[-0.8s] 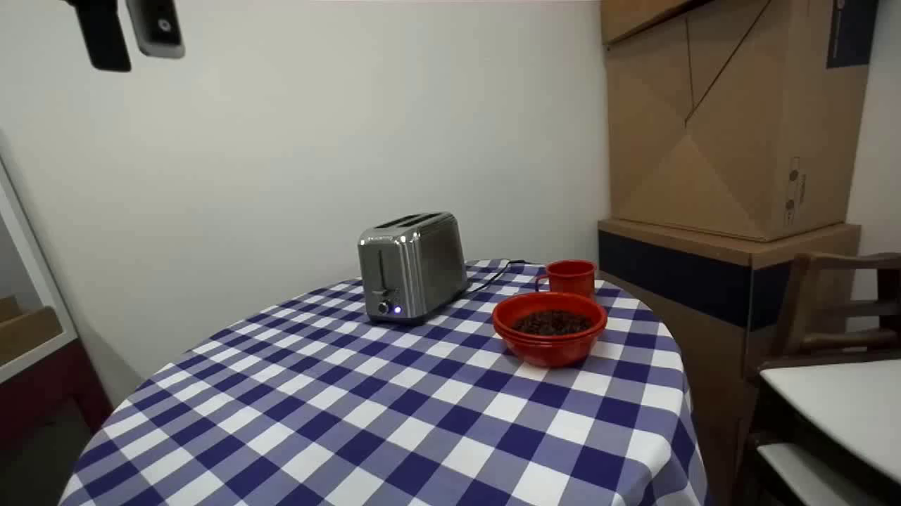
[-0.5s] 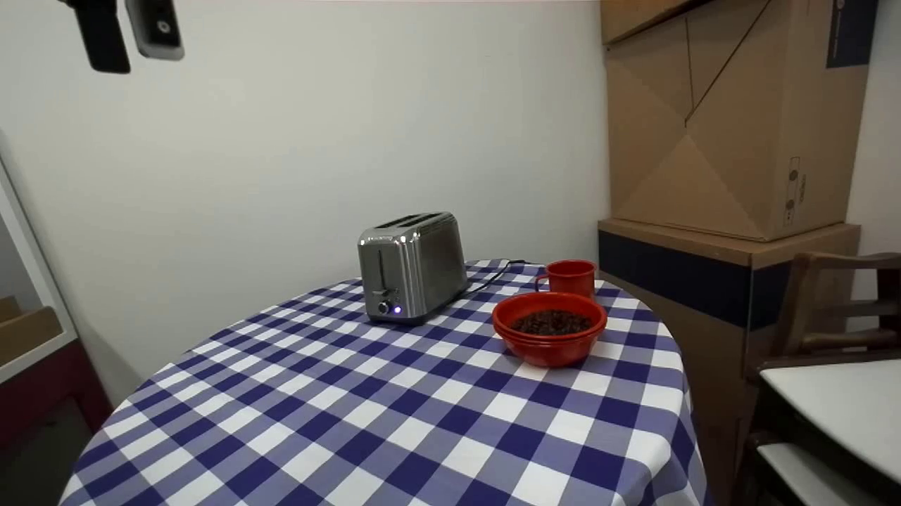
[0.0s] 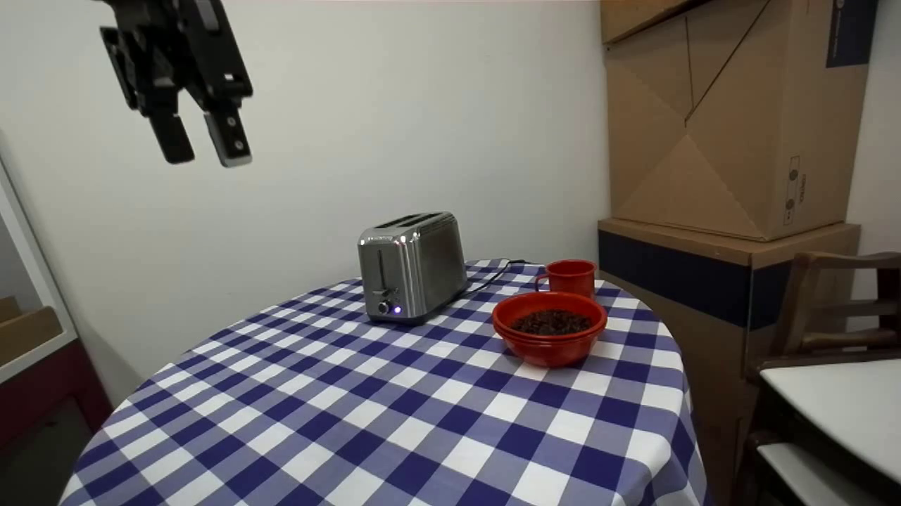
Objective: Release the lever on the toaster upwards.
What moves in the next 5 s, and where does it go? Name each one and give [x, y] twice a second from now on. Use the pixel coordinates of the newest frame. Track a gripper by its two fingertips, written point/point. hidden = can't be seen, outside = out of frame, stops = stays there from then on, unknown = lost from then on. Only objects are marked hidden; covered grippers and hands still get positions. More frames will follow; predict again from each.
gripper: [237, 165]/[187, 164] [294, 251]/[239, 244] [373, 283]/[321, 278] [410, 306]/[363, 304] [426, 316]/[384, 313] [437, 315]/[398, 313] [438, 315]/[401, 311] [433, 319]/[396, 314] stops

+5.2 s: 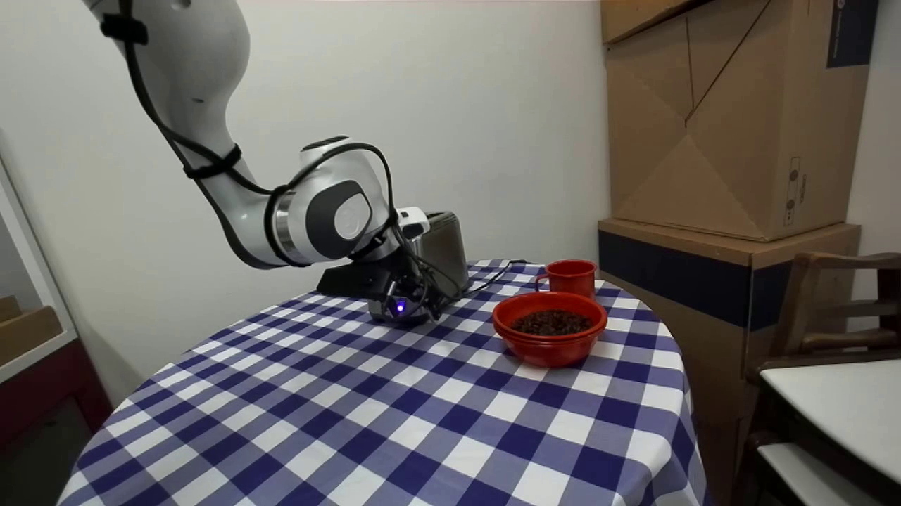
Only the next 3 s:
gripper: [436, 322]/[399, 317] [441, 321]/[404, 317] [437, 322]/[401, 315] [433, 316]/[397, 308] [408, 330]/[377, 316] [349, 299]/[320, 283] [294, 256]/[249, 247]

